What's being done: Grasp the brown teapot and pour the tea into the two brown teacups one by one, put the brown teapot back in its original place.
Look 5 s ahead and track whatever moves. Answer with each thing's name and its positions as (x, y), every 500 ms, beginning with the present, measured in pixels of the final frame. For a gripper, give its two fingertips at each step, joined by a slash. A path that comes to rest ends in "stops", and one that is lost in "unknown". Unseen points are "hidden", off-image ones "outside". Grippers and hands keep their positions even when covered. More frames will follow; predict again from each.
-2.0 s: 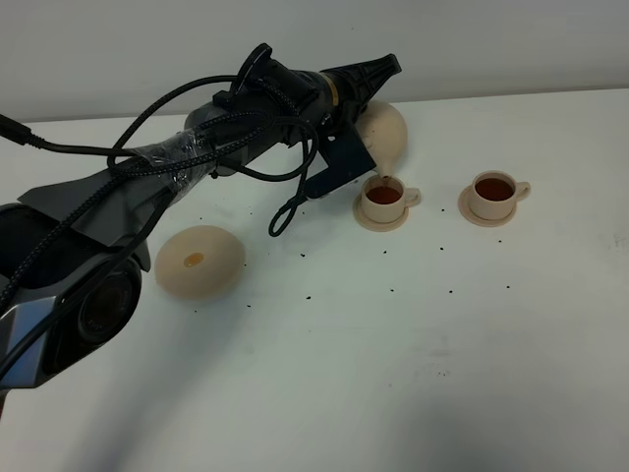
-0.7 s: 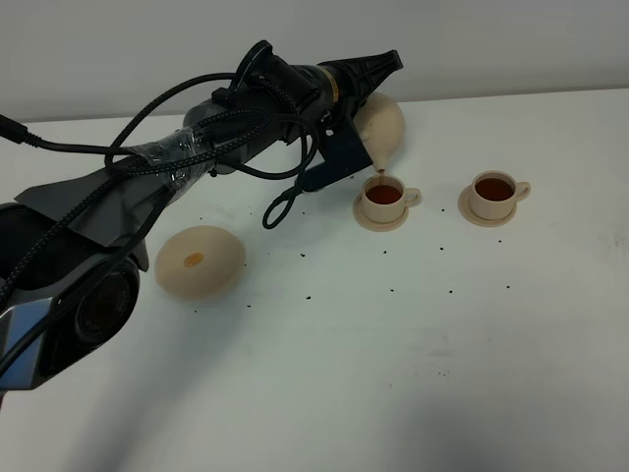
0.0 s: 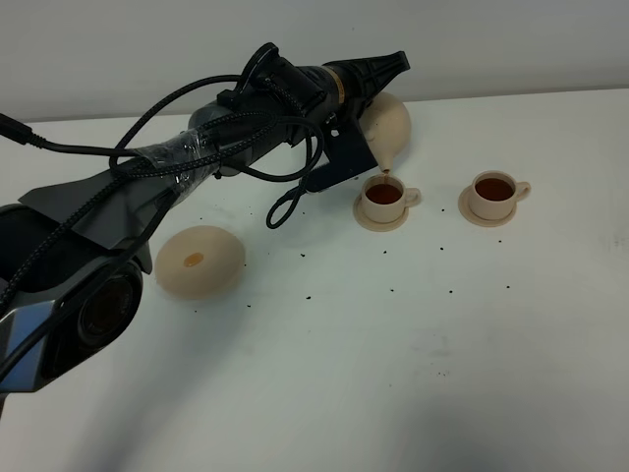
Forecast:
brown teapot: (379, 129) (380, 134) (380, 135) (380, 135) (382, 135) (369, 135) (352, 148) (334, 173) (319, 196) (319, 210) (320, 212)
black robot gripper: (358, 104)/(365, 95) (359, 109)/(366, 100) (359, 109)/(366, 100) (359, 109)/(366, 100) (359, 111)/(366, 102) (339, 119)/(346, 111) (314, 143)/(322, 139) (291, 180)/(299, 181) (270, 213)/(279, 218) (271, 226)/(280, 231) (272, 229)/(281, 234)

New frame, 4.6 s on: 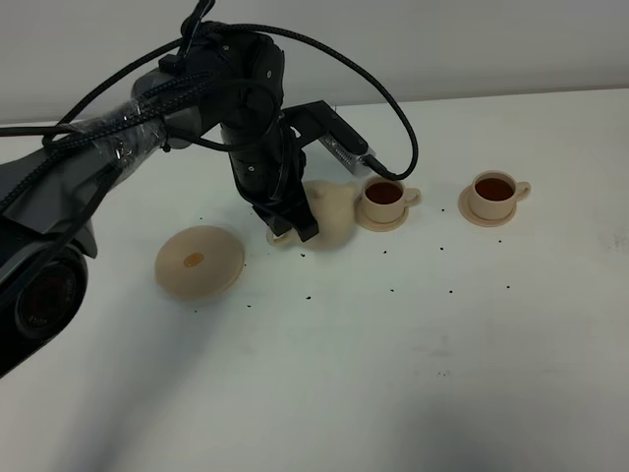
brown teapot: (319, 213) (319, 211) (280, 204) (221, 218) (198, 226) (192, 243) (191, 248) (191, 255) stops
black robot gripper: (271, 230)/(280, 235) (271, 228)/(280, 233) (237, 225)/(247, 230) (182, 244)/(193, 248) (165, 257)/(176, 261) (162, 275)/(173, 279) (161, 280)/(172, 284) (161, 288)/(172, 292) (158, 284)/(169, 287) (143, 276)/(178, 285) (80, 302)/(128, 309)

